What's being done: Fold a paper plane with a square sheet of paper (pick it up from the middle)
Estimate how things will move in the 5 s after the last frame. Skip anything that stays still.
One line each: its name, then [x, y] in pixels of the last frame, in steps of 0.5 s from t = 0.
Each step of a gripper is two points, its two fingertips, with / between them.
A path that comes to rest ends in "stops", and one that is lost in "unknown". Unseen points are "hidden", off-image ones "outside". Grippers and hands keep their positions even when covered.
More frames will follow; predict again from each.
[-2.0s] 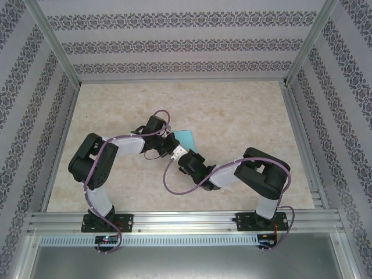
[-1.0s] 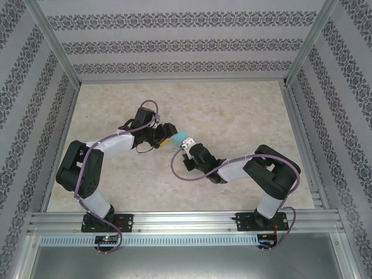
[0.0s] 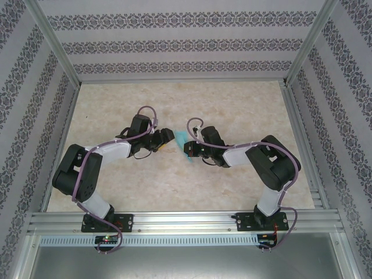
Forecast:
robot's left gripper: [166, 144]/[174, 137] [172, 143]/[179, 139] [177, 146]/[182, 142] [178, 145]/[184, 142] [182, 144]/[187, 142] [183, 144]/[187, 142] [183, 143]/[187, 141] [183, 143]/[187, 141] stops

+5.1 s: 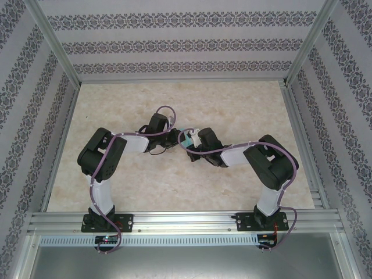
robot's left gripper: [183, 140]/[185, 139] [177, 136]/[181, 134] [177, 140]/[181, 138] [177, 141]/[180, 140] [178, 145]/[181, 144] stops
robot's right gripper: [187, 149]/[187, 149] [183, 146]/[183, 146] [181, 150]/[181, 150] [183, 153]/[183, 153] [183, 153]/[183, 153] [183, 153]/[183, 153] [182, 152]/[183, 153] [185, 156]/[186, 157] [186, 158]/[188, 159] [188, 161]/[189, 161] [191, 161]/[193, 162]

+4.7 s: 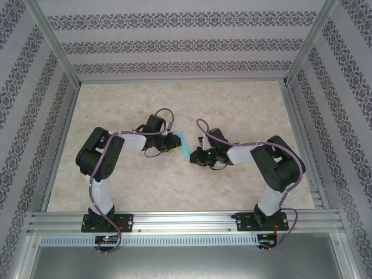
robot's right gripper: [189, 162]/[190, 162] [189, 158]/[191, 158] [181, 155]/[183, 156] [184, 159]/[186, 159] [187, 160]/[188, 161] [193, 167]/[194, 168] [182, 151]/[183, 151] [185, 158]/[186, 158] [193, 165]/[194, 165] [184, 155]/[185, 155] [185, 157]/[186, 157]

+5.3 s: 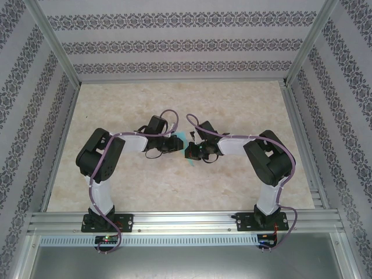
robot's left gripper: [182, 148]/[184, 148] [182, 150]/[184, 150] [181, 146]/[182, 145] [178, 138]/[179, 138] [176, 138]/[178, 138] [170, 132]/[171, 132] [166, 124]/[168, 124] [182, 142]/[183, 142] [180, 145]/[181, 145] [174, 140]/[175, 140] [164, 127]/[165, 127]

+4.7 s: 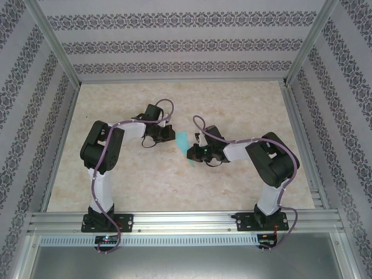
turquoise paper sheet: [183, 144] [185, 146] [187, 148] [189, 149] [189, 148] stops
robot's left gripper: [173, 138]/[174, 138] [160, 124]/[162, 124] [178, 138]/[179, 138] [183, 145]/[184, 145] [184, 144]/[184, 144] [183, 144]/[184, 144] [182, 138]/[186, 137] [181, 138]/[194, 139] [178, 145]/[190, 147] [176, 145]/[185, 146] [179, 146]/[180, 146]
robot's right gripper: [187, 159]/[188, 159] [188, 159]/[188, 159] [189, 160]/[189, 160] [192, 162]/[192, 162] [188, 155]/[188, 155] [195, 166]/[195, 166] [203, 151]/[210, 154] [214, 141]/[229, 148] [216, 144]/[231, 151] [215, 145]/[229, 152] [214, 146]/[228, 153]

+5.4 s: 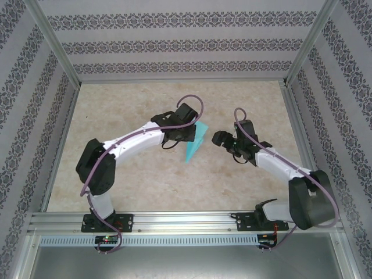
turquoise paper sheet: [195, 138] [201, 147] [198, 150] stops
robot's left gripper: [188, 135]/[188, 135] [193, 144]/[194, 144] [190, 149]/[190, 149] [189, 149]/[189, 149] [189, 149]/[189, 149] [189, 149]/[189, 149] [189, 149]/[189, 149] [189, 149]/[189, 149] [189, 149]/[189, 149] [181, 144]/[188, 142] [158, 144]/[171, 139]
robot's right gripper: [214, 139]/[227, 147] [212, 137]/[221, 142] [197, 145]/[203, 148] [195, 145]/[202, 148] [195, 148]/[202, 150] [194, 152]/[201, 154] [192, 159]/[200, 160] [192, 163]/[199, 165] [193, 160]/[199, 161] [197, 159]/[198, 159] [197, 156]/[199, 156]

